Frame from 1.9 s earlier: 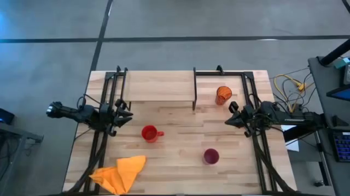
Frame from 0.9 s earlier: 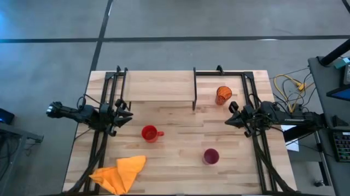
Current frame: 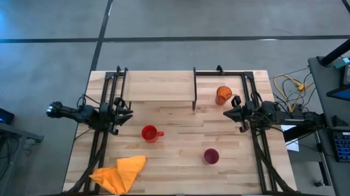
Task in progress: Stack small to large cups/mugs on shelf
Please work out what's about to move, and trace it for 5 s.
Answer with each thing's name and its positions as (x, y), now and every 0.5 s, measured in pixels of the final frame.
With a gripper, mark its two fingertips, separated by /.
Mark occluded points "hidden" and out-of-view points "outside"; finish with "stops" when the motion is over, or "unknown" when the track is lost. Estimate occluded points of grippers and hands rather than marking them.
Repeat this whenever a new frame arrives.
robot's left gripper: (134, 113)/(133, 116) (131, 107)/(130, 110) (133, 99)/(132, 102) (144, 108)/(143, 111) (148, 128)/(148, 128) (151, 134)/(151, 137) (153, 138)/(154, 141) (154, 137)/(155, 141) (151, 139)/(151, 139) (145, 112)/(145, 112) (141, 85)/(141, 85)
robot's right gripper: (223, 113)/(223, 113) (236, 105)/(236, 105) (250, 89)/(250, 89) (238, 93)/(238, 93) (217, 98)/(217, 98) (199, 113)/(199, 110) (190, 116)/(190, 113) (192, 115)/(192, 112) stops

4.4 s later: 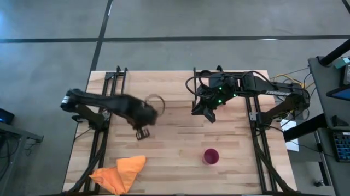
robot's left gripper: (144, 123)/(144, 123) (141, 87)/(141, 87) (141, 82)/(141, 82) (139, 87)/(139, 87) (137, 84)/(138, 86) (144, 82)/(146, 84) (160, 72)/(161, 75) (162, 64)/(163, 67) stops
robot's right gripper: (192, 114)/(192, 112) (192, 114)/(192, 112) (193, 114)/(193, 112) (193, 114)/(193, 112) (193, 114)/(193, 112) (202, 111)/(203, 108) (221, 105)/(222, 102) (217, 99)/(218, 97) (221, 101)/(223, 99) (219, 100)/(222, 97) (220, 99)/(222, 96)

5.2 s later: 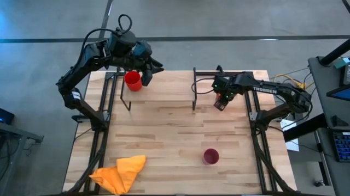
orange textured tumbler: (223, 95) (213, 87) (194, 78) (178, 73) (175, 81) stops
robot's left gripper: (162, 65)/(163, 68) (162, 65)/(163, 68) (161, 66)/(162, 68) (146, 72)/(148, 75) (143, 68)/(145, 70) stops
robot's right gripper: (221, 101)/(223, 99) (212, 88)/(212, 88) (204, 72)/(204, 72) (179, 80)/(179, 80) (176, 84)/(176, 84) (175, 85)/(175, 85) (174, 86)/(175, 86) (174, 86)/(175, 82) (171, 78)/(171, 74) (187, 74)/(187, 74) (185, 77)/(185, 77)

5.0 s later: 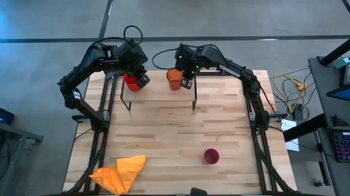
orange textured tumbler: (174, 79) (168, 79) (163, 79) stops
robot's left gripper: (145, 67)/(147, 70) (146, 66)/(148, 69) (147, 67)/(148, 70) (167, 94)/(167, 97) (191, 131)/(191, 134) (208, 152)/(209, 154) (209, 147)/(210, 149) (205, 148)/(207, 150) (205, 148)/(207, 151) stops
robot's right gripper: (185, 77)/(185, 77) (174, 73)/(174, 73) (189, 67)/(189, 67) (208, 80)/(208, 80) (223, 94)/(223, 94) (232, 101)/(232, 101) (238, 104)/(238, 104) (234, 103)/(234, 103) stops

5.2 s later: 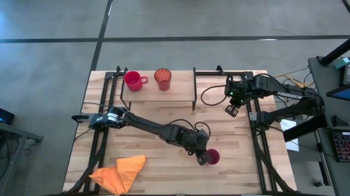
purple plastic cup: (211, 157) (208, 157) (205, 158) (197, 138) (182, 92) (176, 80) (177, 80) (180, 81) (181, 80) (181, 79) (184, 78)
robot's left gripper: (206, 150)/(208, 153) (205, 149)/(206, 152) (204, 151)/(204, 151) (194, 127)/(194, 127) (177, 82)/(177, 82) (173, 70)/(173, 70) (174, 71)/(174, 71) (179, 71)/(179, 71) (178, 70)/(178, 70) (178, 69)/(178, 71) (182, 64)/(183, 66)
robot's right gripper: (231, 103)/(231, 103) (231, 103)/(231, 103) (231, 103)/(231, 103) (230, 102)/(230, 102) (222, 101)/(222, 101) (220, 106)/(220, 106) (212, 103)/(212, 103) stops

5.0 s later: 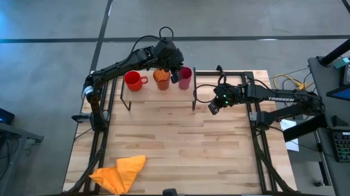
robot's left gripper: (183, 64)/(183, 66) (181, 55)/(181, 57) (153, 54)/(154, 54) (139, 80)/(139, 80) (134, 83)/(134, 83) (127, 88)/(127, 88) (117, 91)/(117, 91) (115, 102)/(115, 102) (119, 105)/(119, 105) (126, 110)/(126, 110) (129, 113)/(129, 113)
robot's right gripper: (211, 103)/(211, 103) (210, 101)/(210, 101) (210, 84)/(210, 84) (224, 87)/(224, 87) (232, 92)/(232, 92) (235, 92)/(235, 92) (235, 97)/(235, 97) (236, 99)/(236, 99) (234, 103)/(234, 103) (231, 106)/(231, 106) (229, 108)/(229, 108)

